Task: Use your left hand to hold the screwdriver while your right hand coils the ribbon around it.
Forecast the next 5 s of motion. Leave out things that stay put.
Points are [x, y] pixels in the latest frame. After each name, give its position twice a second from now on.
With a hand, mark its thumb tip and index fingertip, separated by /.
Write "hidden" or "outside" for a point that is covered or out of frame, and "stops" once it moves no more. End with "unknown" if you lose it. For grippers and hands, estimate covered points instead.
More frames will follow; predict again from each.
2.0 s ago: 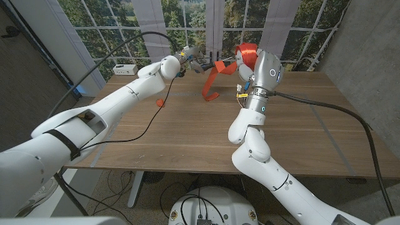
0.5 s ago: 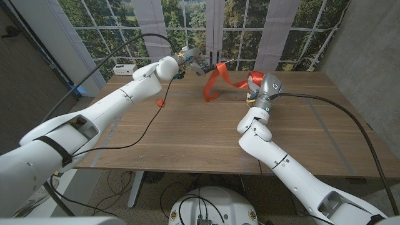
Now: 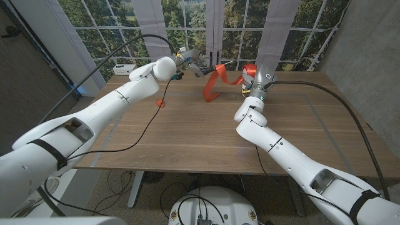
red ribbon roll: [251, 72] [248, 64] [243, 54] [236, 40] [232, 28] [232, 29] [236, 38] [238, 50] [239, 67] [240, 86] [238, 94]
left robot hand: [202, 76]/[208, 68] [202, 78]/[208, 69] [203, 80]/[208, 71] [204, 83]/[209, 73] [204, 83]/[209, 73] [204, 81]/[209, 71] [204, 78]/[209, 69] [205, 77]/[210, 67] [206, 75]/[211, 66] [207, 74]/[212, 65] [208, 71]/[213, 62]
right robot hand: [244, 70]/[256, 67] [241, 63]/[253, 59] [238, 52]/[249, 48] [230, 39]/[242, 34] [225, 27]/[238, 21] [225, 28]/[239, 21] [228, 37]/[244, 31] [229, 51]/[246, 44] [231, 67]/[247, 62] [233, 83]/[248, 78] [231, 91]/[246, 86]

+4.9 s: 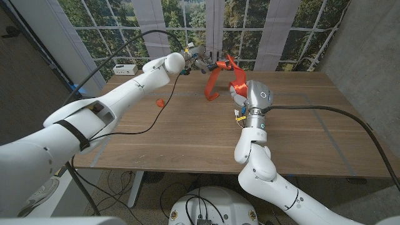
black-handled screwdriver: [219, 64] [221, 61] [223, 61] [224, 62] [224, 65] [223, 68] [223, 70] [222, 71] stops
red ribbon roll: [239, 91] [236, 103] [240, 102] [243, 96] [246, 86] [248, 75] [250, 65] [249, 53] [243, 41] [234, 32] [228, 26]
left robot hand: [208, 72]/[213, 63] [209, 70]/[214, 60] [211, 71]/[216, 60] [212, 73]/[217, 62] [212, 76]/[217, 65] [210, 78]/[215, 67] [209, 80]/[214, 69] [208, 82]/[212, 71] stops
right robot hand: [231, 88]/[247, 84] [230, 101]/[244, 96] [234, 100]/[247, 95] [237, 96]/[249, 90] [240, 86]/[252, 80] [242, 76]/[254, 69] [244, 67]/[255, 60] [244, 55]/[255, 48] [237, 43]/[249, 34] [227, 34]/[240, 25] [221, 28]/[235, 18]

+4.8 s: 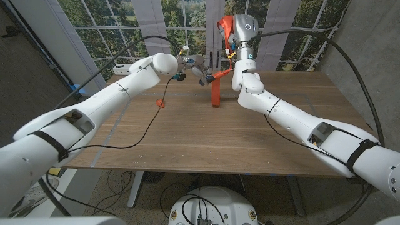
black-handled screwdriver: [220, 74] [219, 71] [218, 68] [220, 66] [222, 64] [224, 62] [225, 60] [226, 60] [226, 61] stops
red ribbon roll: [228, 27] [228, 24] [229, 27] [233, 42] [240, 62] [244, 83] [243, 99] [245, 106] [245, 102] [245, 94] [244, 85]
left robot hand: [207, 84]/[211, 74] [206, 81]/[211, 72] [207, 78]/[211, 69] [209, 76]/[213, 67] [211, 74]/[216, 64] [213, 72]/[218, 62] [215, 72]/[220, 61] [216, 72]/[220, 61] [216, 73]/[221, 63] [216, 75]/[221, 64] [215, 77]/[220, 66]
right robot hand: [221, 29]/[234, 19] [222, 26]/[236, 15] [223, 31]/[238, 18] [227, 48]/[242, 33] [232, 67]/[249, 54] [235, 82]/[252, 75] [235, 97]/[252, 92] [238, 104]/[252, 100] [239, 100]/[252, 96] [239, 93]/[251, 88] [238, 84]/[250, 79]

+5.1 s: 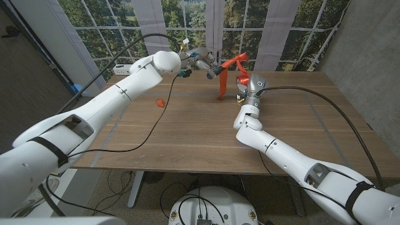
black-handled screwdriver: [226, 64] [225, 65] [224, 65] [221, 67] [218, 71] [215, 74] [214, 75] [213, 75] [212, 79] [211, 85] [210, 90]
red ribbon roll: [244, 83] [241, 68] [237, 52] [234, 36] [235, 28] [240, 25] [244, 26] [248, 32] [251, 43] [254, 59] [255, 72]
left robot hand: [215, 77]/[219, 66] [215, 78]/[219, 67] [213, 79]/[218, 69] [211, 82]/[215, 70] [207, 84]/[211, 74] [201, 86]/[206, 77] [200, 86]/[205, 76] [199, 87]/[204, 77] [197, 88]/[202, 80] [196, 93]/[201, 86] [195, 98]/[200, 90]
right robot hand: [238, 83]/[250, 77] [234, 68]/[246, 62] [230, 52]/[243, 46] [227, 37]/[240, 29] [229, 30]/[242, 20] [234, 29]/[247, 18] [238, 30]/[250, 19] [241, 36]/[254, 25] [245, 49]/[257, 37] [249, 64]/[261, 54] [250, 76]/[262, 67]

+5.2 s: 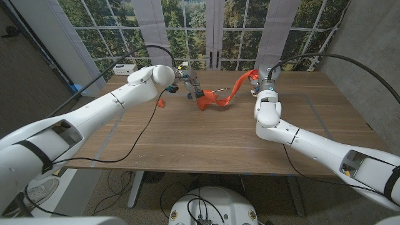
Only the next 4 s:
black-handled screwdriver: [210, 92] [211, 97] [211, 98] [209, 104] [206, 111] stops
red ribbon roll: [256, 77] [256, 94] [256, 99] stops
left robot hand: [194, 99]/[200, 92] [194, 103]/[200, 97] [195, 104]/[201, 98] [197, 104]/[203, 97] [200, 103]/[206, 90] [205, 98]/[207, 77] [206, 86]/[202, 67] [201, 69]/[196, 56] [190, 58]/[186, 52]
right robot hand: [251, 81]/[262, 72] [251, 96]/[262, 89] [251, 101]/[262, 95] [252, 103]/[263, 97] [251, 101]/[263, 93] [248, 97]/[263, 87] [247, 85]/[261, 77] [247, 73]/[259, 71] [252, 64]/[256, 63]

